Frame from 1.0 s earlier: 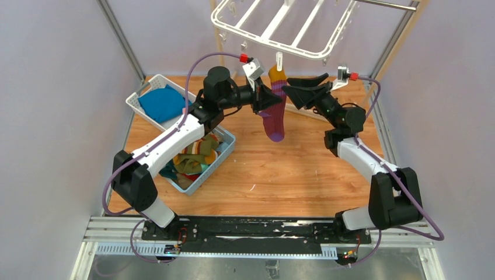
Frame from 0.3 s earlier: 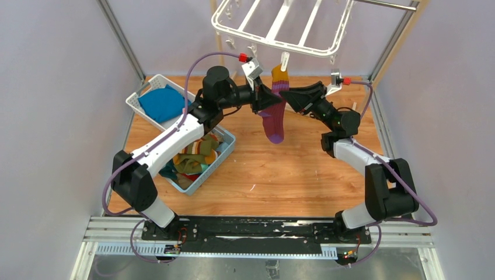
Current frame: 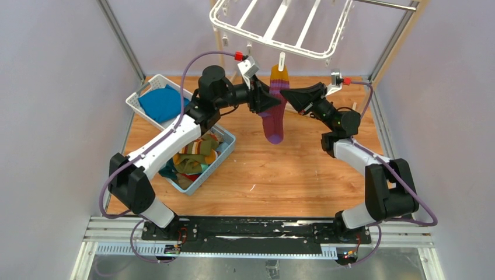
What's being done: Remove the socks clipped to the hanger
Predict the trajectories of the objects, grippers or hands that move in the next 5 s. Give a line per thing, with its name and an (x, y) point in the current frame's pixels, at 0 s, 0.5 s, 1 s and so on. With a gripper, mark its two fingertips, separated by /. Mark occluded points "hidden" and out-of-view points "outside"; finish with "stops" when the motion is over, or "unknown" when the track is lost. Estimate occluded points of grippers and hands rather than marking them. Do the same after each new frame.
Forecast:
purple sock with orange cuff: (275, 106) (278, 106) (282, 105) (284, 104) (284, 104) (286, 105) (287, 104) (288, 103) (287, 100) (285, 99) (290, 101)
robot's left gripper: (277, 93)/(281, 100) (270, 67)/(280, 84) (280, 60)/(288, 75) (286, 54)/(289, 66) (285, 54)/(291, 61) (283, 65)/(291, 72) (288, 55)/(291, 68) (288, 53)/(290, 63) (290, 50)/(290, 57) (291, 54)/(291, 55) (288, 49)/(288, 56)
robot's right gripper: (282, 89)/(282, 89) (282, 89)/(283, 89) (285, 88)/(285, 88) (286, 87)/(286, 87) (287, 86)/(288, 86) (288, 86)/(288, 86) (291, 85)/(291, 85) stops

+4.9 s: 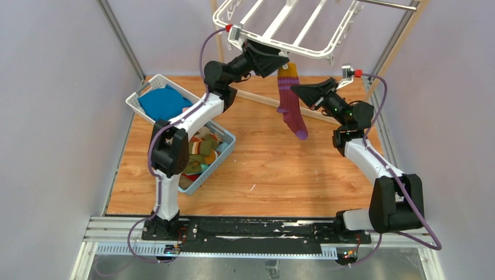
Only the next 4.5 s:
purple sock with orange cuff: (290, 101) (288, 99) (289, 100) (288, 101) (290, 106) (291, 115) (274, 112) (250, 106) (213, 116) (191, 149)
robot's left gripper: (288, 50)/(288, 57) (287, 49)/(287, 52) (287, 52)/(287, 54) (285, 49)/(285, 52) (285, 49)/(285, 51) (266, 69)/(270, 77) (254, 101)/(260, 121) (265, 110)/(265, 111) (209, 103)/(209, 103) (182, 143)/(192, 154)
robot's right gripper: (292, 85)/(293, 85) (293, 86)/(293, 86) (293, 86)/(294, 86) (294, 86)/(294, 86) (294, 89)/(294, 89) (294, 104)/(294, 104) (271, 100)/(271, 99) (264, 95)/(265, 94) (282, 120)/(291, 110) (294, 137)/(305, 124)

